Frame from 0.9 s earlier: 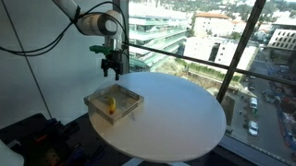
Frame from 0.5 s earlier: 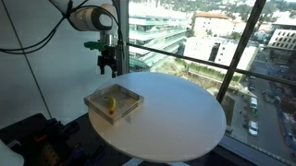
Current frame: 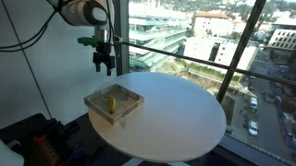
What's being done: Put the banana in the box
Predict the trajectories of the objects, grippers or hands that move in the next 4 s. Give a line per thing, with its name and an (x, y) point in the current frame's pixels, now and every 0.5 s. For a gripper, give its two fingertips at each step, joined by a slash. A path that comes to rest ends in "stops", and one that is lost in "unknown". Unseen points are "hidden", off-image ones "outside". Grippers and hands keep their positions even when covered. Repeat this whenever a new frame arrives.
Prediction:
gripper: (108, 76)/(99, 72) (105, 73)/(95, 70) (103, 71)/(93, 67) (103, 68)/(93, 64) (102, 66)/(93, 62) (99, 66)/(90, 61) stops

